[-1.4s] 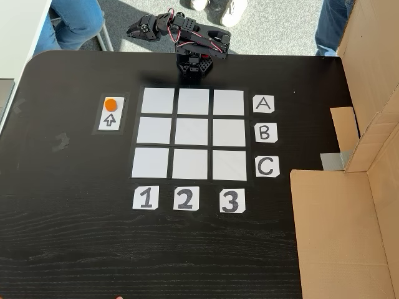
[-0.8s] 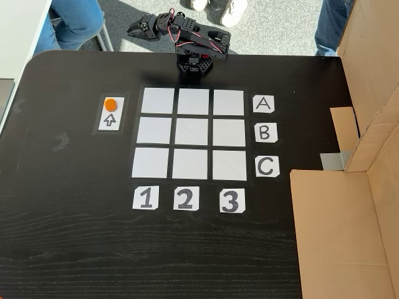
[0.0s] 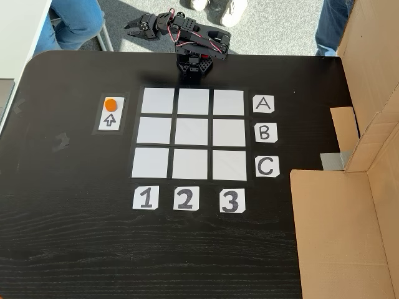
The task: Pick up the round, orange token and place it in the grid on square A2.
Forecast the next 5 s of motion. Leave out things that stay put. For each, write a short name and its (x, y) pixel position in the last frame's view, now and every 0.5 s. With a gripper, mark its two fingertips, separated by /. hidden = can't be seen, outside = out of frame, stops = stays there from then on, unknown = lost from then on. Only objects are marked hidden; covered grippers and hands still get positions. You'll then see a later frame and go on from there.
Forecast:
gripper: (126, 32)/(125, 30) (122, 30)/(116, 22) (114, 36)/(99, 30) (108, 44)/(89, 42) (103, 58)/(82, 61) (108, 76)/(88, 84) (110, 84)/(91, 95) (113, 90)/(96, 105) (117, 97)/(102, 113) (117, 101)/(105, 115) (115, 103)/(111, 108)

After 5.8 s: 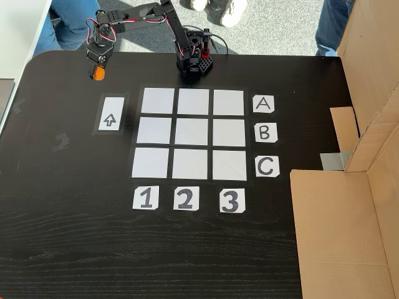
round orange token: (98, 73) (127, 73) (150, 74) (168, 79) (181, 85) (184, 91) (187, 96) stops
gripper: (100, 73)/(96, 77) (121, 70)/(121, 74) (149, 75)/(152, 79) (165, 82)/(171, 85) (180, 87)/(186, 89) (184, 97)/(191, 98) (184, 99)/(191, 101) (184, 98)/(203, 107) (181, 96)/(205, 110) (140, 81)/(148, 88) (101, 24)/(88, 8)

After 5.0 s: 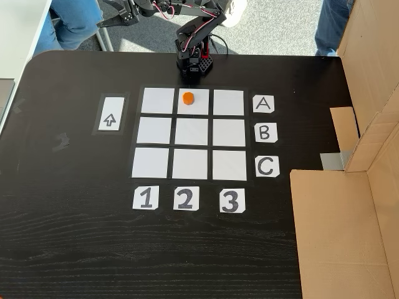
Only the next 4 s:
gripper: (101, 24)/(88, 8) outside (121, 24)/(121, 24) (128, 34)/(128, 33) stops

